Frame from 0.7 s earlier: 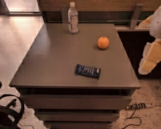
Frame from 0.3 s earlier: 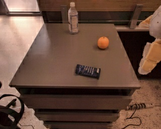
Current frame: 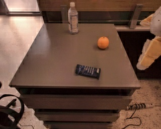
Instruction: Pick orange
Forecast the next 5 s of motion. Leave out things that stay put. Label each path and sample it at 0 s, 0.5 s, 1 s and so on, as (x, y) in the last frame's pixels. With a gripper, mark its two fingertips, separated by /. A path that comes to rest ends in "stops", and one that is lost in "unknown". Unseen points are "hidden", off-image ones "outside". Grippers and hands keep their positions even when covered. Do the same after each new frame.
robot gripper: (140, 68)/(141, 23) (136, 60)/(145, 23) (129, 53)/(142, 24) (121, 49)/(135, 26) (113, 49)/(127, 29) (108, 49)/(120, 31) (104, 49)/(116, 32) (101, 49)/(113, 33) (100, 50)/(112, 34) (99, 50)/(112, 35) (98, 49)/(110, 35)

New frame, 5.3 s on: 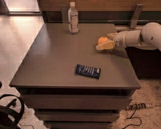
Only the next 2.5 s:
orange: (103, 43) (103, 42) (102, 41) (101, 41) (101, 40) (101, 36)
robot gripper: (97, 48)/(108, 36) (97, 46)/(104, 37) (97, 45)/(103, 38) (96, 44)/(102, 37) (96, 44)/(101, 37) (96, 40)/(101, 32)

